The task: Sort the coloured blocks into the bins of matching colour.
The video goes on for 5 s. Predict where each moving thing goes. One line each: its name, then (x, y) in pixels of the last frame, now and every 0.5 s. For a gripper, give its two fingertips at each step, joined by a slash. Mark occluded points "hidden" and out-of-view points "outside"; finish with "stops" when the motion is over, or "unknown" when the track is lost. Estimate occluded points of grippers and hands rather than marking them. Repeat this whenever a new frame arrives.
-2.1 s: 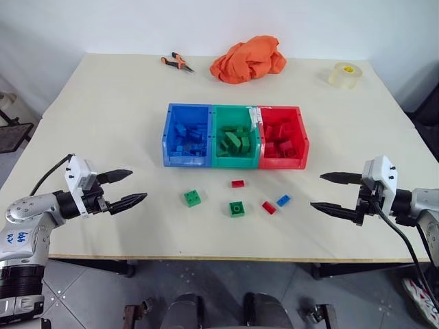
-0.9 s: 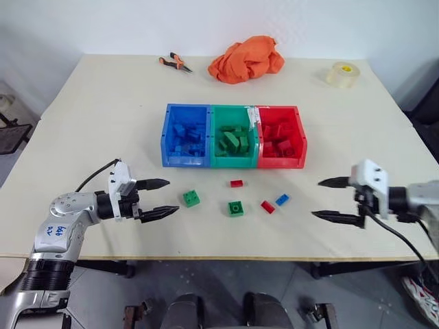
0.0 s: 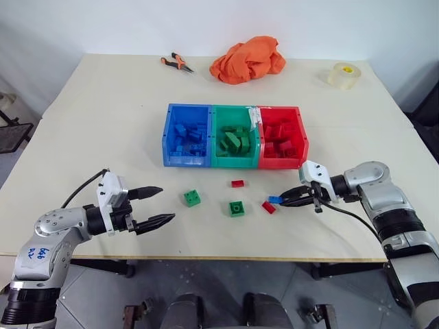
small blue block: (276, 199) (259, 149) (188, 121) (190, 138) (185, 138) (193, 137) stops
small red block: (269, 207) (264, 206) (263, 206) (265, 206) (261, 205) (268, 206) (274, 204) (270, 129) (273, 133) stops
left gripper: (163, 189)/(176, 215) (165, 184)/(178, 208) (167, 178)/(179, 202) (168, 175)/(180, 199) (167, 174)/(178, 200) (169, 178)/(180, 203) (166, 180)/(178, 205) (168, 175)/(181, 200) (166, 175)/(179, 200) (161, 177)/(173, 202) (161, 181)/(173, 207)
right gripper: (279, 197)/(279, 204) (262, 147)/(261, 156) (194, 118)/(191, 126) (232, 126)/(213, 154) (303, 193)/(298, 221) (262, 193)/(255, 215) (268, 200)/(267, 207) (270, 123)/(263, 133) (281, 135)/(270, 164) (286, 184)/(283, 214) (239, 184)/(238, 212)

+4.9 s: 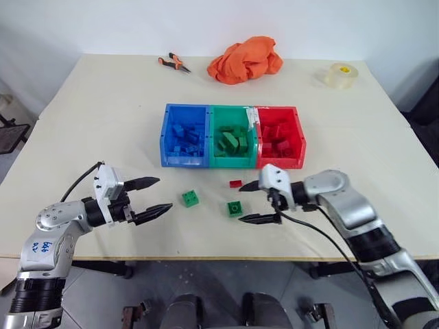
green square block, hollow underside: (235, 209) (241, 175) (242, 138) (233, 130) (238, 131) (236, 131) (235, 131) (233, 131) (233, 131) (232, 131) (236, 132)
small red block: (235, 184) (234, 184) (233, 184) (232, 183) (236, 183) (234, 183) (234, 183) (247, 166) (263, 146) (275, 129) (281, 130)
left gripper: (160, 180)/(173, 204) (164, 187)/(173, 216) (168, 195)/(173, 230) (173, 195)/(175, 231) (160, 186)/(165, 218) (161, 182)/(166, 215) (166, 186)/(171, 219) (164, 185)/(170, 217) (164, 184)/(171, 216) (164, 182)/(171, 214) (147, 191)/(160, 219)
right gripper: (239, 190)/(238, 219) (242, 162)/(238, 183) (243, 127)/(233, 144) (241, 113)/(226, 138) (283, 168)/(276, 194) (275, 173)/(268, 198) (235, 174)/(230, 195) (248, 164)/(241, 183) (267, 145)/(258, 168) (283, 131)/(270, 157) (299, 182)/(300, 212)

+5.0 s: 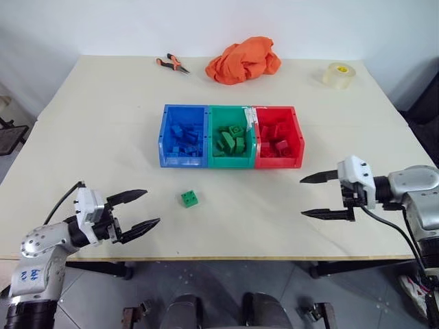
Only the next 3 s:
small blue block: (191, 138) (197, 138) (198, 138) (200, 138) hidden hidden (196, 136)
small red block: (274, 134) (280, 134) (282, 135) (284, 135) (283, 134) stops
green square block, hollow underside: (236, 132) (242, 132) (244, 132) (246, 132) (245, 131) stops
small red block: (281, 130) (287, 131) (289, 131) (290, 131) (290, 131) (287, 130) (286, 130)
green square studded block: (189, 199) (194, 198) (211, 182) (227, 165) (243, 141) (238, 151) (237, 151)
left gripper: (147, 191)/(160, 219) (157, 191)/(177, 210) (187, 174)/(204, 191) (217, 157)/(230, 172) (238, 131)/(253, 144) (222, 128)/(241, 149) (163, 157)/(177, 180)
right gripper: (299, 182)/(300, 212) (287, 171)/(289, 203) (290, 171)/(288, 202) (292, 170)/(288, 201) (295, 173)/(289, 203) (302, 171)/(293, 201) (306, 156)/(297, 186)

